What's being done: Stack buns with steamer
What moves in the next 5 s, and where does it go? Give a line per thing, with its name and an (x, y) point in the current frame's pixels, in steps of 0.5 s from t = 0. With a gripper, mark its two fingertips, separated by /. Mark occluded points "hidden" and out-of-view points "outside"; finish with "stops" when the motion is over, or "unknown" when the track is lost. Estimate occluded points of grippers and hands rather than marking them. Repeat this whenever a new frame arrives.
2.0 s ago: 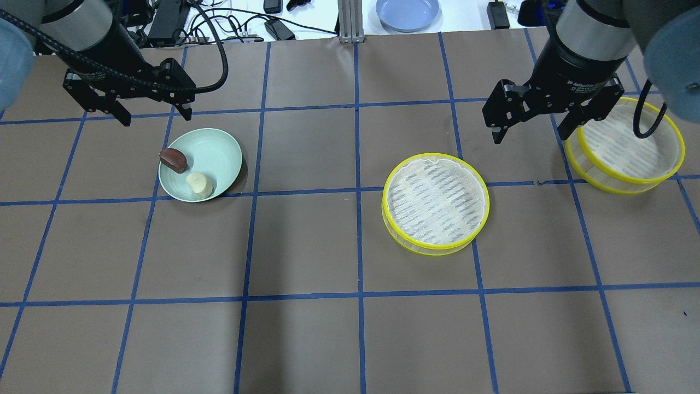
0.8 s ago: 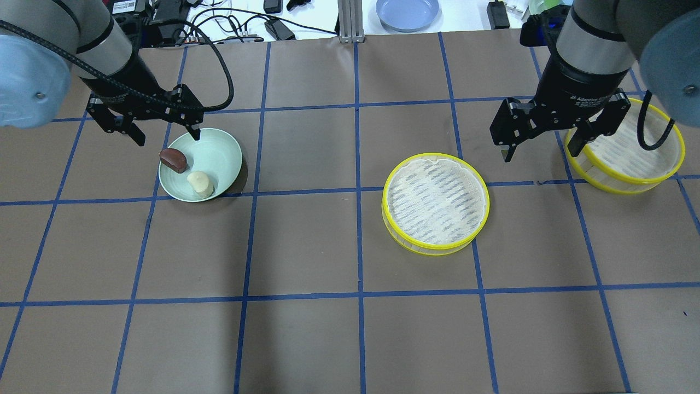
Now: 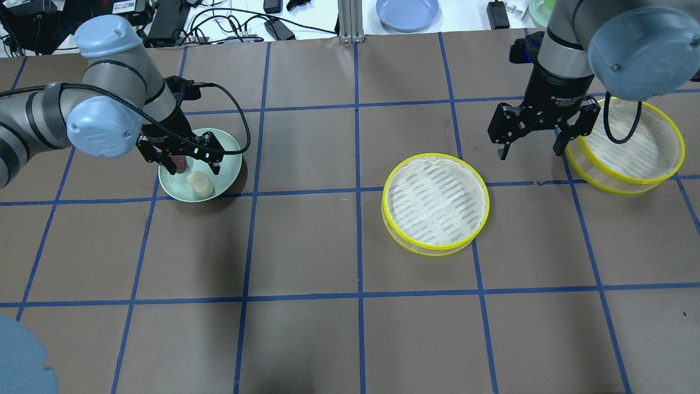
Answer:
white bun: (199, 184) (199, 184) (199, 184) (199, 183) (198, 177) (197, 172) (217, 156) (317, 149) (386, 176) (405, 198) (407, 201)
yellow steamer tray with cloth liner: (625, 146) (625, 146) (625, 146) (626, 146) (633, 147) (640, 148) (649, 149) (649, 153) (643, 157) (618, 166) (560, 184)
robot's left gripper: (176, 171)/(216, 171) (177, 183)/(214, 180) (188, 177)/(223, 171) (182, 185)/(218, 178) (184, 185)/(218, 178) (196, 182)/(205, 180) (213, 149)/(218, 147) (318, 143)/(322, 142) (395, 173)/(398, 172) (402, 201)/(410, 198) (388, 202)/(425, 185)
robot's right gripper: (504, 156)/(555, 153) (571, 140)/(612, 129) (622, 131)/(657, 114) (645, 133)/(673, 117) (656, 135)/(667, 129) (670, 129)/(674, 127) (692, 124)/(695, 122) (689, 130)/(693, 128) (686, 135)/(689, 133) (669, 147)/(673, 146) (612, 173)/(616, 172)

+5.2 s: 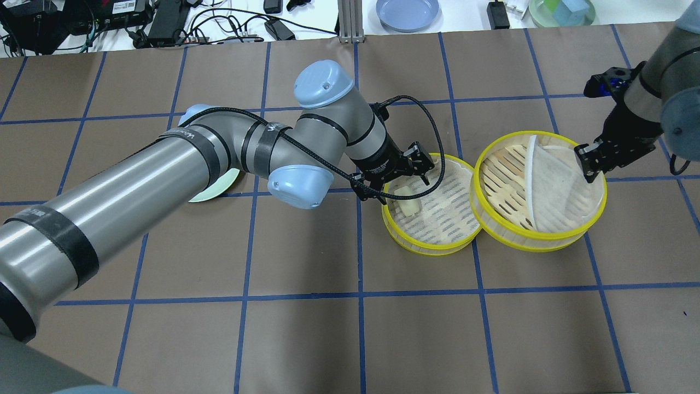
yellow steamer tray with cloth liner: (538, 190) (487, 188) (457, 188) (444, 190) stops
robot's left gripper: (386, 200)/(425, 182) (329, 163)/(369, 150) (206, 135)/(248, 130) (158, 153)/(198, 146) (163, 162)/(201, 156) (163, 171)/(200, 164) (153, 174)/(190, 168) (171, 175)/(178, 173) (171, 164)/(171, 163) (191, 145)/(191, 145) (291, 140)/(291, 140)
robot's right gripper: (589, 179)/(593, 178) (540, 181)/(545, 180) (496, 179)/(500, 178) (489, 181)/(493, 181) (488, 185)/(492, 184) (487, 185)/(491, 185) (487, 183)/(490, 183) (486, 181)/(490, 181) (482, 155)/(513, 150) (502, 104)/(555, 96) (516, 88)/(577, 84)

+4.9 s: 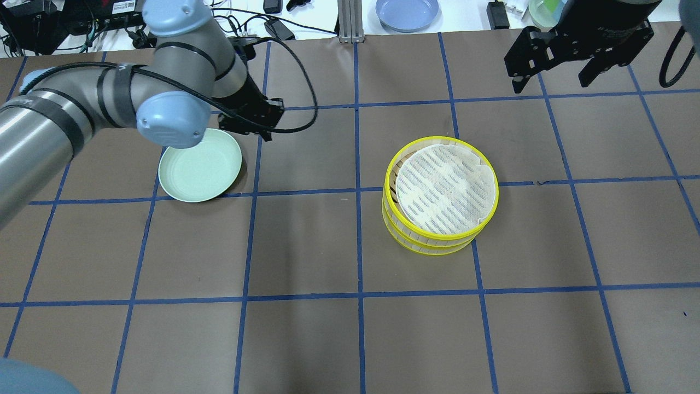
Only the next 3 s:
robot's left gripper: (269, 138)/(269, 138) (371, 153)/(372, 153) (425, 187)/(427, 186) (415, 189)/(440, 177) (307, 146)/(351, 131) (196, 120)/(242, 107) (147, 122)/(198, 111)

